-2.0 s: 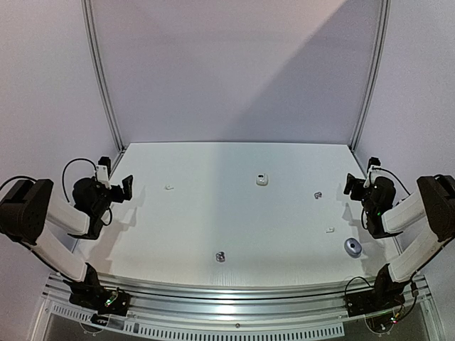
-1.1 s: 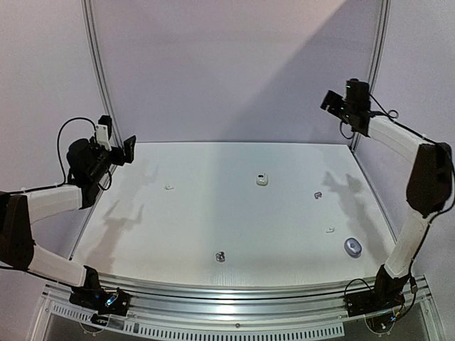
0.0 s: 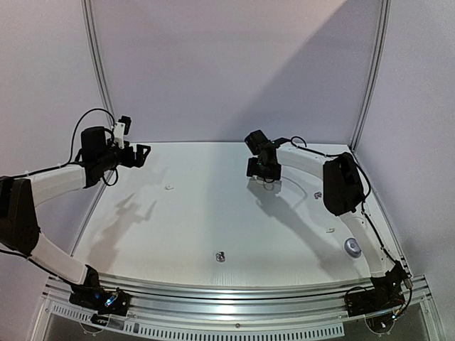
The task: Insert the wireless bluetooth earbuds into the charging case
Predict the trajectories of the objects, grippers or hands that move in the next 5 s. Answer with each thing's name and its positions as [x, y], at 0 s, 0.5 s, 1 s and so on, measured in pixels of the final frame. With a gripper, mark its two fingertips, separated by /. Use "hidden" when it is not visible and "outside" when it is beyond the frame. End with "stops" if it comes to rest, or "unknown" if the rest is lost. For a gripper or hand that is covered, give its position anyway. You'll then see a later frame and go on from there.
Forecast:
white charging case: [262, 180] [262, 180] hidden hidden hidden hidden hidden hidden hidden [186, 144] [186, 144]
robot's left gripper: [129, 144]/[150, 149] [128, 145]/[149, 150] [127, 144]/[149, 149] [132, 143]/[152, 149] [168, 130]/[174, 139] [181, 136]/[179, 144] [182, 135]/[183, 140] [186, 139]/[186, 142] [183, 141]/[182, 148] [183, 144]/[181, 151] [183, 144]/[181, 152]
robot's right gripper: [254, 172]/[273, 175] [257, 176]/[269, 177] [259, 178]/[270, 179] [256, 180]/[267, 178] [200, 134]/[210, 120] [185, 151]/[191, 133] [182, 147]/[188, 128] [180, 148]/[188, 125] [194, 147]/[212, 112] [190, 151]/[202, 126] [189, 149]/[200, 129]

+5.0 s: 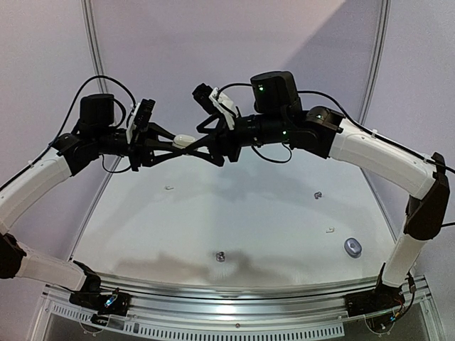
robot's left gripper: [183, 144]/[181, 152] [183, 145]/[181, 153] [183, 148]/[181, 156] [184, 151]/[182, 158] [184, 151]/[183, 157] [184, 151]/[183, 157] [183, 150]/[182, 157] [183, 151]/[182, 158] [183, 153]/[182, 159] [185, 152]/[182, 165] [185, 152]/[183, 160]
robot's right gripper: [189, 149]/[200, 129] [190, 148]/[200, 130] [195, 133]/[206, 118] [194, 131]/[209, 112] [192, 144]/[203, 123] [190, 149]/[200, 129] [191, 147]/[200, 132] [190, 147]/[197, 134] [190, 149]/[192, 145] [191, 148]/[192, 144] [191, 145]/[193, 141]

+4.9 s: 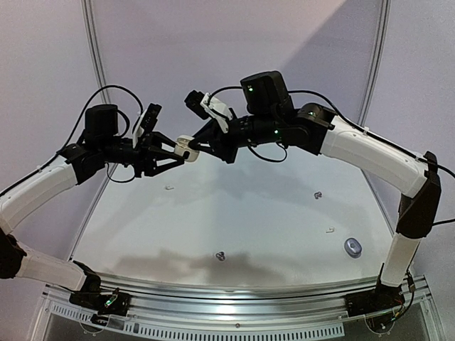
white charging case: [187, 148] [187, 147] [187, 144] [187, 142] [187, 142] [186, 142] [185, 144] [185, 145] [185, 147] [185, 151] [186, 159]
robot's left gripper: [185, 152]/[183, 160] [186, 152]/[184, 160] [186, 151]/[184, 161] [187, 148]/[185, 156] [188, 148]/[185, 157] [188, 148]/[185, 157] [188, 148]/[185, 157] [188, 149]/[186, 156] [187, 151]/[186, 156] [187, 159]/[185, 166] [187, 166]/[185, 174]
robot's right gripper: [191, 145]/[193, 141] [191, 144]/[193, 139] [191, 138]/[193, 134] [191, 139]/[193, 134] [191, 139]/[193, 134] [190, 139]/[192, 135] [189, 142]/[191, 137] [189, 139]/[191, 134] [188, 141]/[192, 132] [188, 144]/[194, 132] [189, 153]/[195, 140]

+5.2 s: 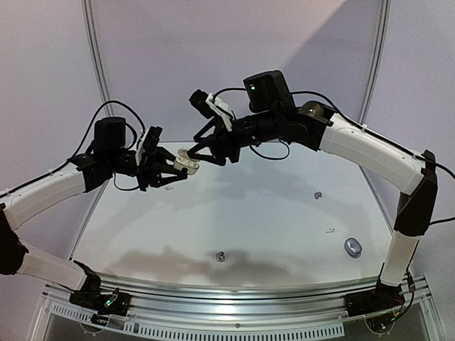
white charging case: [186, 162] [188, 162] [187, 163] [184, 161] [183, 160] [183, 160] [183, 161] [183, 160] [184, 150] [184, 137] [183, 134]
white earbud: [330, 230] [330, 230] [330, 230] [330, 230] [330, 230] [330, 230] [329, 221] [325, 208] [249, 144] [194, 112] [190, 124]
robot's left gripper: [188, 168]/[186, 175] [190, 168]/[189, 174] [189, 169]/[188, 176] [186, 168]/[186, 174] [185, 167]/[185, 174] [185, 167]/[185, 174] [185, 168]/[185, 175] [185, 167]/[185, 174] [187, 156]/[188, 162] [187, 144]/[189, 150] [187, 141]/[189, 147]
robot's right gripper: [190, 154]/[196, 140] [199, 130]/[214, 117] [291, 159]/[315, 167] [325, 213]/[342, 217] [331, 222]/[342, 227] [329, 224]/[337, 228] [330, 226]/[334, 227] [324, 207]/[327, 208] [242, 106]/[247, 105] [190, 104]/[195, 101] [186, 117]/[190, 112]

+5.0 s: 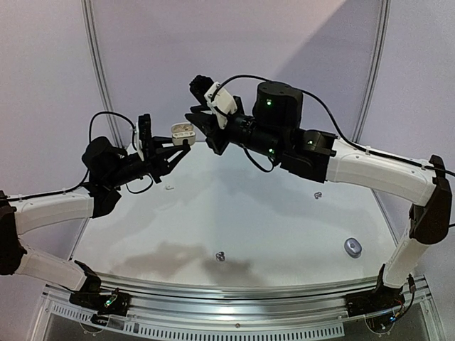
white earbud: [190, 124] [186, 132] hidden [246, 214] [254, 212] [254, 212] [254, 212] [253, 211] [254, 211] hidden hidden
robot's right gripper: [186, 117]/[190, 112] [183, 128]/[186, 124] [187, 125]/[187, 125] [196, 119]/[196, 119] [257, 122]/[275, 121] [251, 200]/[267, 191] [245, 216]/[254, 206] [250, 213]/[254, 208] [252, 212]/[254, 209] [238, 150]/[242, 148] [184, 93]/[190, 90]

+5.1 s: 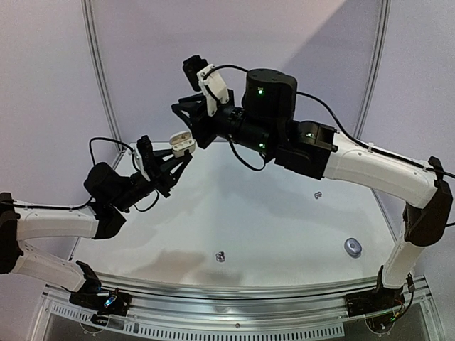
white charging case: [182, 143] [171, 141] [173, 144] [175, 144] stops
robot's left gripper: [186, 149]/[190, 155] [177, 144]/[182, 151] [179, 148]/[183, 155] stops
robot's right gripper: [174, 107]/[179, 103] [168, 126]/[173, 122] [173, 131]/[178, 126] [178, 134]/[182, 129] [177, 134]/[182, 128] [177, 135]/[182, 130] [177, 137]/[181, 132] [177, 137]/[181, 132] [176, 138]/[180, 132] [176, 138]/[180, 133] [174, 143]/[180, 135]

